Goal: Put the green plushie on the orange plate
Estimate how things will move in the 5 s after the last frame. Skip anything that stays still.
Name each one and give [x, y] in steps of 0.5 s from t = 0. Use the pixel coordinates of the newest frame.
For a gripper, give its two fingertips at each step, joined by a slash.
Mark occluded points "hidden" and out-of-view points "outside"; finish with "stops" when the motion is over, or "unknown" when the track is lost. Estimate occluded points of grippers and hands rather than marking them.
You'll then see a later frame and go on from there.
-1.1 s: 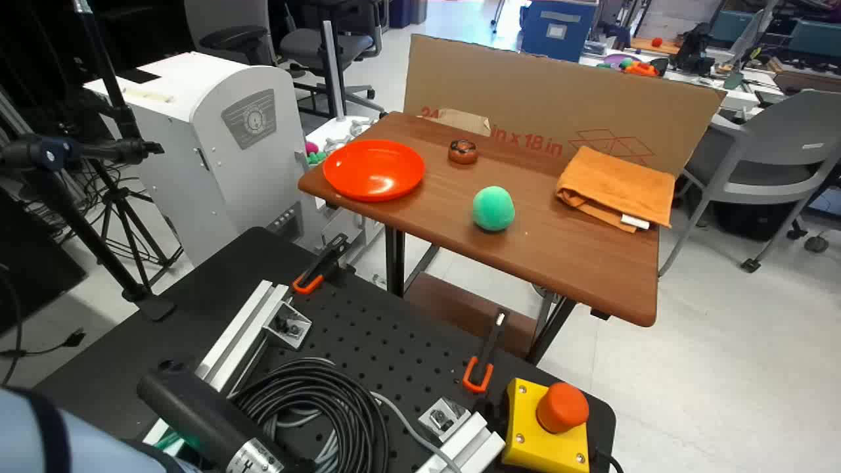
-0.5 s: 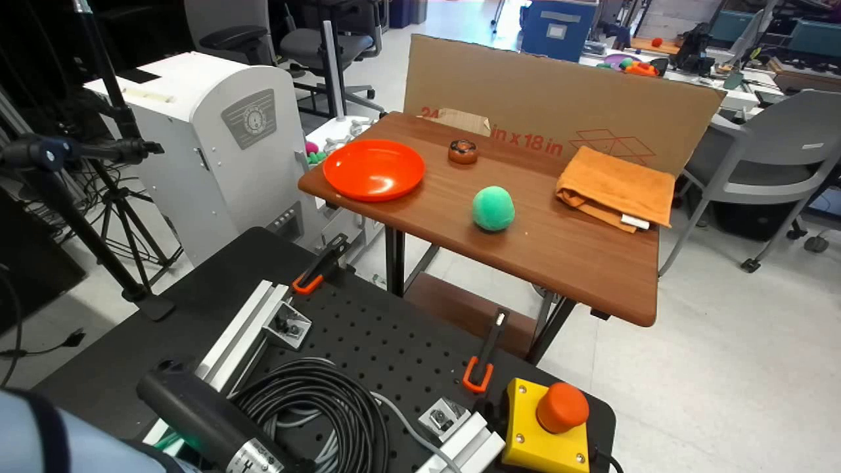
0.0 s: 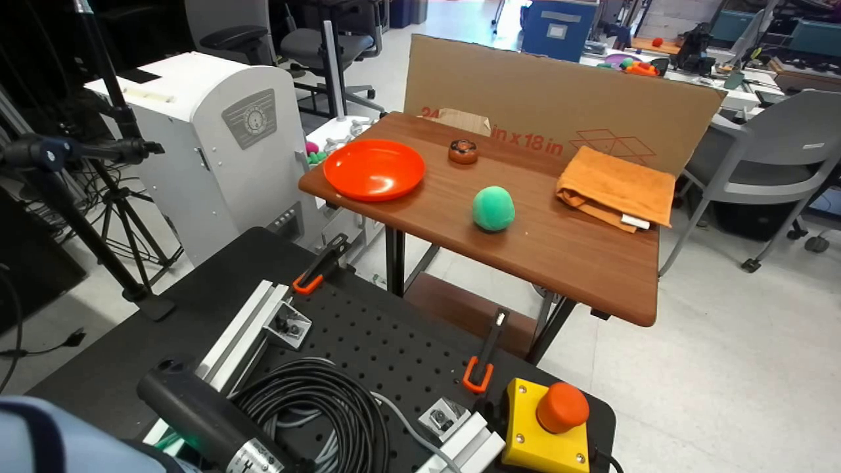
green plushie: [493, 209] [493, 209] [493, 209] [493, 209] [479, 198] [455, 179] [413, 148] [374, 128] [384, 155] [387, 164] [390, 173]
gripper: outside [494, 33]/[418, 24] [513, 132]/[448, 123] [527, 177]/[468, 168] [522, 207]/[468, 197] [499, 219]/[470, 215] [413, 153]/[398, 153] [380, 133]/[365, 132] [393, 176]/[378, 175] [400, 187]/[385, 186] [413, 184]/[374, 185]

